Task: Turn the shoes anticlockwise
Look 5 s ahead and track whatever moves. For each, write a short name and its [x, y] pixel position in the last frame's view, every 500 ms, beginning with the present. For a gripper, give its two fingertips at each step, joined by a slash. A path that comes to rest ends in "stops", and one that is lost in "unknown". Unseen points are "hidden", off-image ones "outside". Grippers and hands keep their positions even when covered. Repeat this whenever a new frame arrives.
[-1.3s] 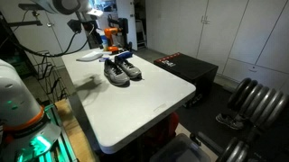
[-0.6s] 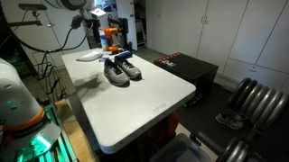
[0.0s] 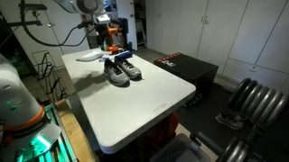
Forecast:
gray running shoe: [116, 73] [116, 73] [116, 73] [116, 73] [116, 73] [116, 73] [117, 72] [119, 72] [120, 71] [121, 71] [122, 70]
gray running shoe: [128, 68] [128, 68] [128, 68] [128, 68] [128, 68] [128, 68] [128, 67] [128, 64] [126, 63] [124, 63] [122, 63]
gripper: [104, 50]/[108, 46] [104, 55]/[113, 52] [105, 59]/[115, 56] [107, 61]/[117, 59] [111, 63]/[120, 60] [111, 66]/[120, 63] [114, 66]/[118, 64] [114, 66]/[116, 64] [113, 66]/[113, 64] stops

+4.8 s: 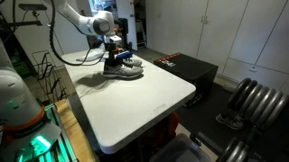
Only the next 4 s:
gray running shoe: [123, 63] [120, 63] [118, 64] [117, 64] [116, 65] stops
gripper: [113, 67]/[114, 66] [114, 67]/[113, 67] [114, 67]/[113, 67] [113, 68]/[112, 68] [113, 69]/[111, 68] [113, 69]/[110, 68] [115, 65]/[109, 63] [106, 61]/[104, 58] [103, 53]/[104, 52]

